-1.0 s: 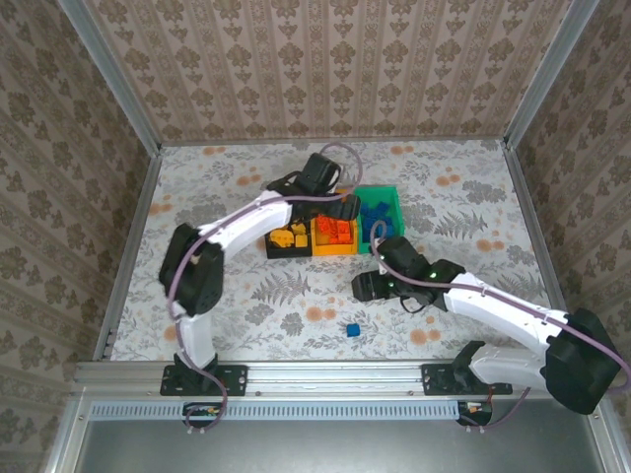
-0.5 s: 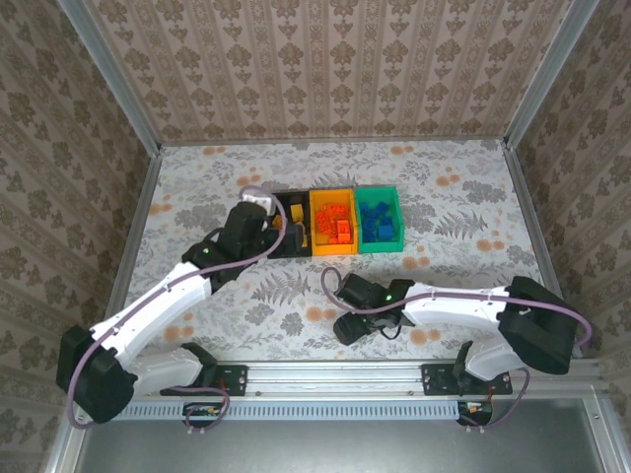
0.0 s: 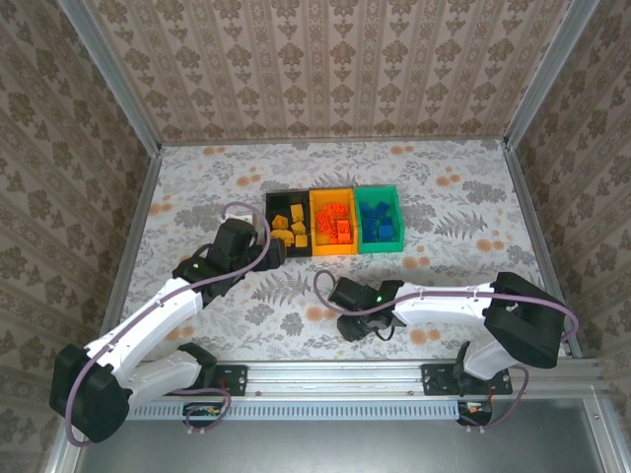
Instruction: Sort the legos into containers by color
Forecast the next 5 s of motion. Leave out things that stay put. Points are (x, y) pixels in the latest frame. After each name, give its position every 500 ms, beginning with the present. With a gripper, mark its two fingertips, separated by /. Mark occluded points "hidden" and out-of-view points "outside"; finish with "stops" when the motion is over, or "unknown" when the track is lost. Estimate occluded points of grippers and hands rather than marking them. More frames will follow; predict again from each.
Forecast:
robot's left gripper: (242, 248)/(277, 246) (241, 252)/(275, 249) (239, 252)/(273, 249) (234, 239)/(269, 237) (185, 219)/(221, 215) (181, 229)/(215, 225) (183, 228)/(217, 225) stops
robot's right gripper: (347, 329)/(356, 323) (360, 247)/(372, 245) (368, 204)/(386, 206) (371, 191)/(406, 197) (395, 198)/(432, 206) (407, 202)/(444, 211) (445, 197)/(483, 207) (432, 219)/(467, 223) (427, 216)/(461, 218) stops

